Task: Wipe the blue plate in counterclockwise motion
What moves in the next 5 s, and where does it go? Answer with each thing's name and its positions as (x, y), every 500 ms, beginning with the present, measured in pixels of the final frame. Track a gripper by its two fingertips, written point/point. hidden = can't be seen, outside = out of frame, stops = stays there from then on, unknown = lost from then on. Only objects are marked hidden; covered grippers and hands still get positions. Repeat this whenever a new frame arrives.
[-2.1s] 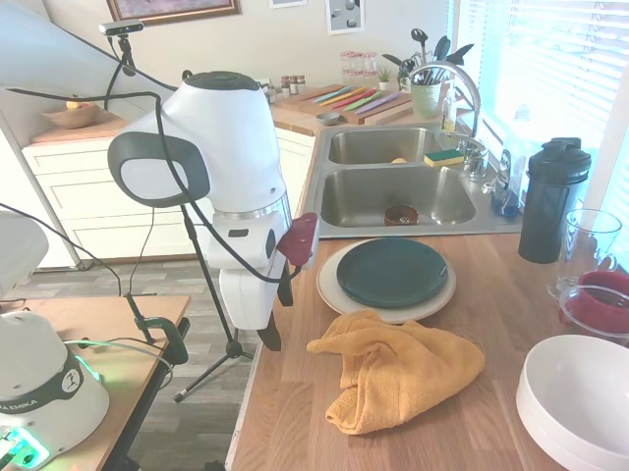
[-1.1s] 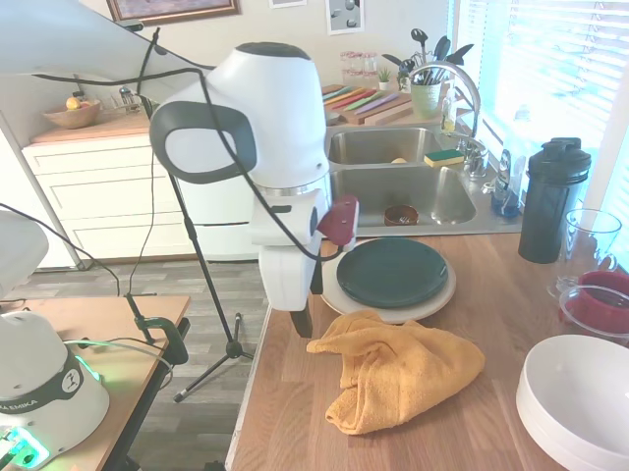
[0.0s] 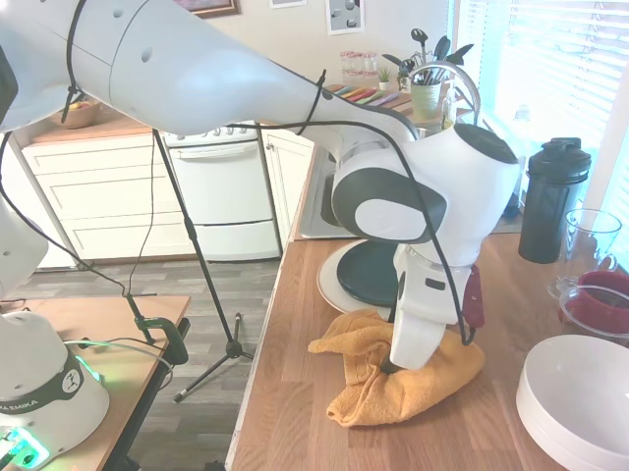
orange towel: (396, 366) (397, 364) (398, 361) (396, 352) (392, 337) (387, 278) (374, 209) (359, 185) (350, 209) (353, 235) (364, 253)
gripper: (388, 369)/(395, 326) (390, 368)/(395, 325) (391, 363)/(395, 333) (392, 360)/(395, 344) (381, 336)/(382, 332) (370, 261)/(370, 257) (356, 192)/(357, 190) (343, 168)/(343, 166) (339, 192)/(339, 190) (340, 225)/(340, 224) (355, 247)/(355, 245)

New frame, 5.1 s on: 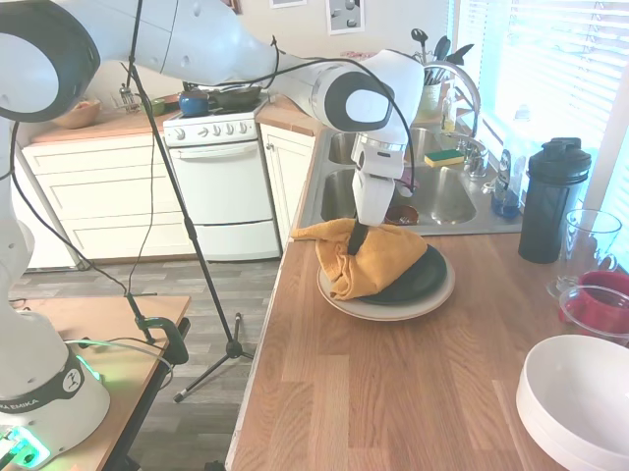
orange towel: (367, 256) (375, 267) (387, 259) (384, 243) (362, 258) (363, 277) (379, 269) (382, 257) (368, 255) (359, 270) (374, 276)
gripper: (355, 247)/(355, 246) (365, 263)/(365, 261) (377, 255)/(377, 254) (377, 238)/(377, 236) (352, 254)/(352, 252) (354, 278)/(354, 276) (369, 268)/(369, 266) (376, 254)/(376, 253) (357, 251)/(357, 249) (350, 272)/(350, 271) (365, 275)/(365, 273)

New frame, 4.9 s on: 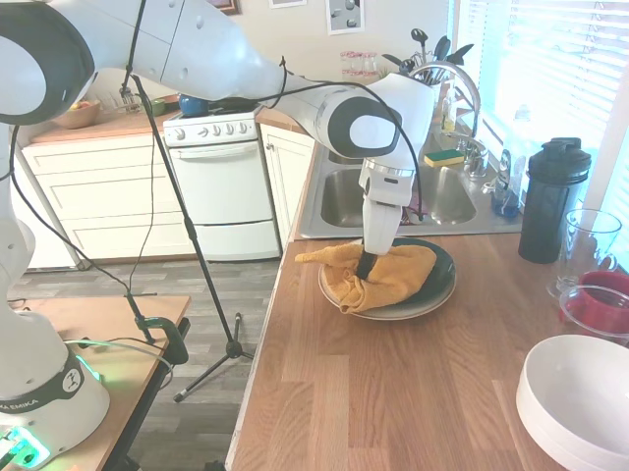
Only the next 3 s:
orange towel: (374, 275) (376, 280) (384, 305) (383, 349) (389, 357) (394, 356) (395, 356)
gripper: (364, 275)/(364, 273) (369, 272)/(369, 270) (370, 297)/(371, 293) (370, 341)/(371, 336) (381, 348)/(382, 344) stops

